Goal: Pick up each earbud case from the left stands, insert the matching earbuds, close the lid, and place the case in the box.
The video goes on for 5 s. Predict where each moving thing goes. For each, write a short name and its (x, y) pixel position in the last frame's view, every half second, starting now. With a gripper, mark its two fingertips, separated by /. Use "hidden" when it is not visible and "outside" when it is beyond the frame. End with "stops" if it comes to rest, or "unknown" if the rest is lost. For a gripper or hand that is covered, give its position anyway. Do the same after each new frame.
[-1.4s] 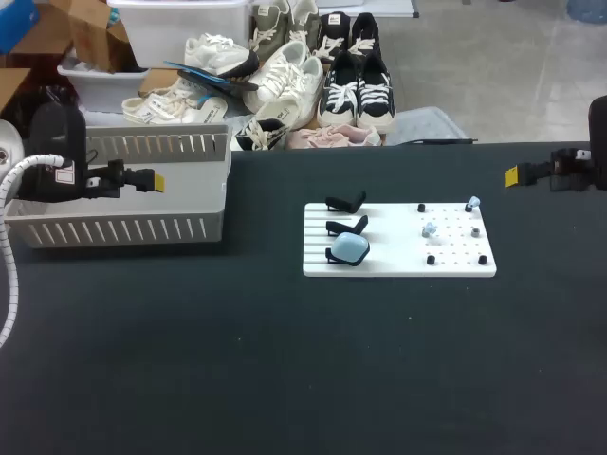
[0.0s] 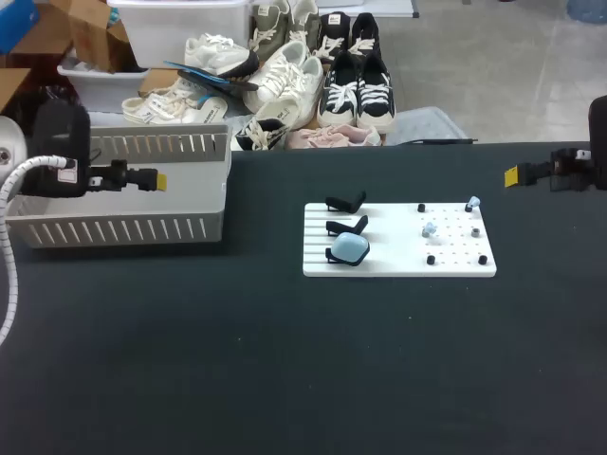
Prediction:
robot's left gripper: (120, 186)/(163, 185) (167, 160)/(206, 183) (214, 157)/(237, 201) (252, 171)/(255, 218) (283, 190)/(288, 235) (304, 210)/(307, 256) (319, 217)/(324, 259) (332, 221)/(337, 262) (340, 227)/(345, 268) (343, 232)/(348, 271) (344, 235)/(348, 264)

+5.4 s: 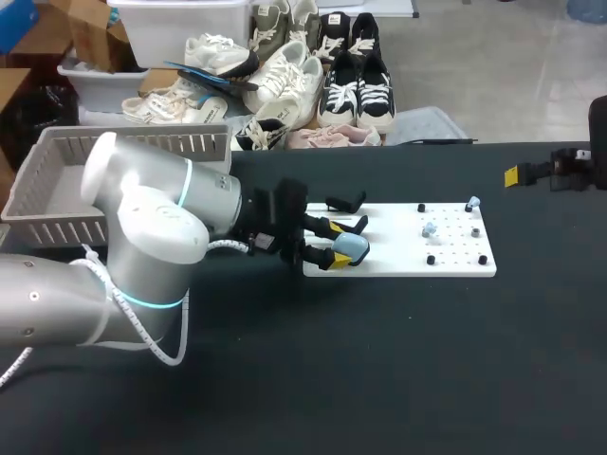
light blue earbud case: (350, 247) (350, 247) (349, 246) (350, 234) (353, 216) (361, 201) (371, 187) (392, 182) (405, 183) stops
robot's left gripper: (343, 237)/(347, 260) (345, 241)/(348, 258) (346, 244)/(348, 256) (344, 242)/(346, 253) (349, 219)/(352, 231) (358, 202)/(362, 214) (366, 187)/(371, 199) (386, 180)/(392, 192) (400, 184)/(405, 196) (404, 190)/(409, 203) (405, 198)/(410, 211)
robot's right gripper: (509, 180)/(550, 183) (509, 180)/(550, 183) (509, 180)/(550, 183) (509, 180)/(550, 183) (509, 180)/(550, 183) (509, 180)/(550, 183) (479, 184)/(519, 181) (434, 193)/(472, 186) (425, 195)/(460, 189) (427, 194)/(460, 189) (432, 181)/(465, 174)

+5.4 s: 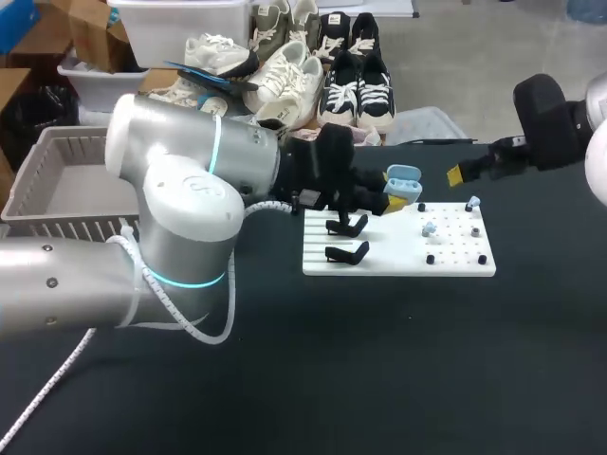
light blue earbud case: (403, 186) (398, 188) (393, 191) stops
robot's left gripper: (400, 189)/(403, 203) (396, 186)/(398, 201) (393, 194)/(395, 208) stops
robot's right gripper: (452, 179)/(489, 173) (460, 182)/(501, 176) (466, 190)/(508, 185) (464, 193)/(507, 189) (470, 200)/(514, 192) (481, 198)/(524, 177) (480, 203)/(514, 173) (467, 201)/(500, 174) (461, 216)/(496, 190) (461, 217)/(495, 190) (466, 215)/(493, 194)

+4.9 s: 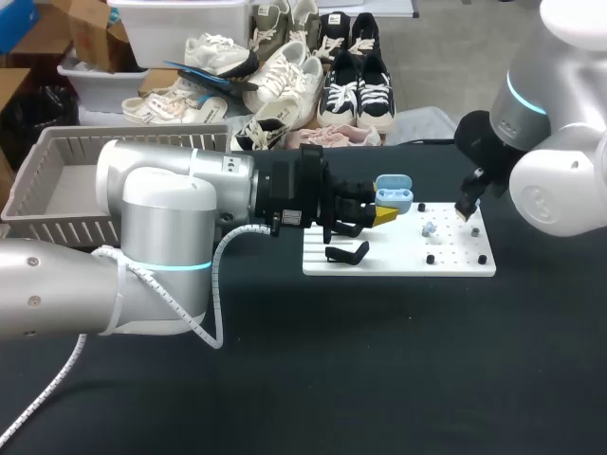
light blue earbud: (473, 203) hidden hidden hidden hidden hidden hidden (469, 181) (470, 179) (477, 180) (484, 185)
robot's right gripper: (465, 215)/(494, 193) (468, 215)/(492, 198) (470, 211)/(487, 200) (470, 208)/(485, 199) (472, 208)/(484, 201) (473, 206)/(480, 202) (472, 200)/(478, 196) (473, 180)/(479, 176) (475, 179)/(481, 175) (477, 183)/(484, 180) (492, 188)/(501, 187)

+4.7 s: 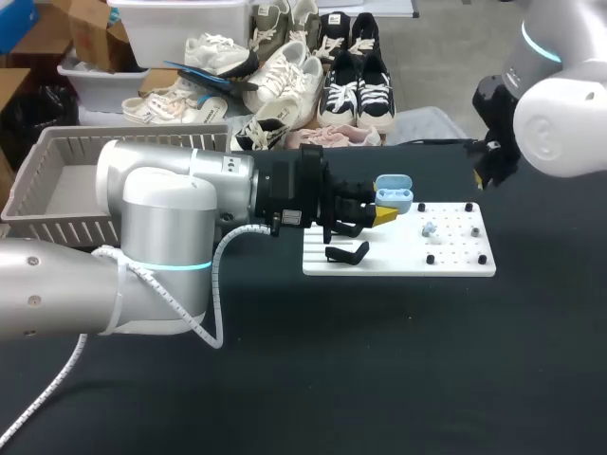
light blue earbud: (481, 181) (486, 187) (484, 189) (454, 181) (428, 181) (413, 180) (407, 182) (402, 185) (401, 186) stops
robot's right gripper: (484, 183)/(491, 181) (492, 192)/(502, 193) (481, 193)/(492, 194) (451, 183)/(462, 185) (425, 184)/(435, 187) (409, 179)/(419, 183) (401, 182)/(411, 185) (401, 188)/(410, 192) (399, 189)/(409, 192) stops

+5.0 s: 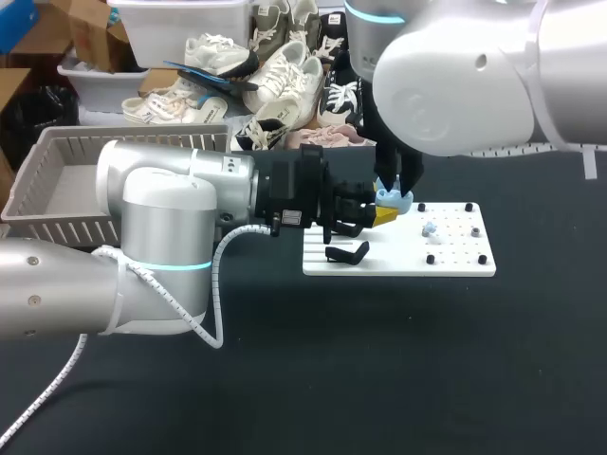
robot's right gripper: (396, 189)/(405, 193) (398, 189)/(408, 193) (400, 187)/(409, 190) (401, 185)/(410, 188) (403, 185)/(413, 189) (401, 189)/(410, 192) (399, 194)/(408, 197) (394, 193)/(408, 198) (402, 182)/(421, 187) (450, 200)/(476, 205) (473, 210)/(497, 215)

